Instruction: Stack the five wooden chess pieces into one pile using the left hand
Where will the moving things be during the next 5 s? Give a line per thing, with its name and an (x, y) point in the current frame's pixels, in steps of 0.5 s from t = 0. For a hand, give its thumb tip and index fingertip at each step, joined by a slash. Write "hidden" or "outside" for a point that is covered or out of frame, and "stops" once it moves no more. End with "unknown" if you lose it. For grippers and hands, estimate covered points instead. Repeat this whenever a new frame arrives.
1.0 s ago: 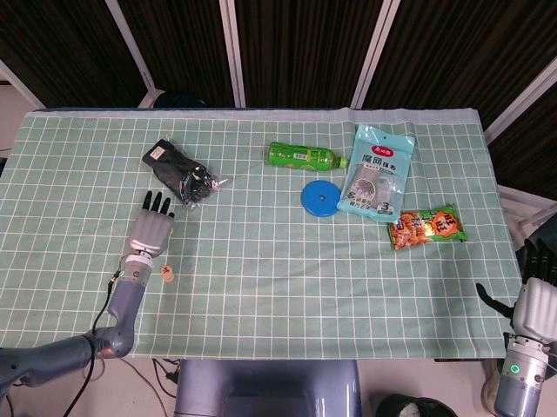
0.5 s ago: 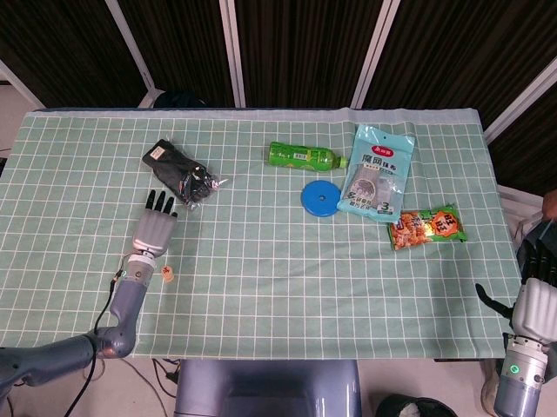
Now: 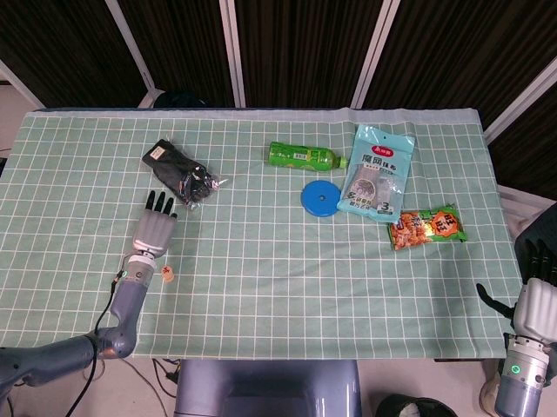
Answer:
wooden chess piece: (169, 228) (169, 228) (167, 228) (156, 244) (153, 265) (159, 270) (166, 270) stops
left robot hand: (167, 234)/(173, 222) (167, 234)/(173, 222) (164, 233)/(171, 222) (153, 250)/(161, 238) (148, 270)/(156, 259) (154, 275)/(162, 264) (162, 275)/(170, 265) stops

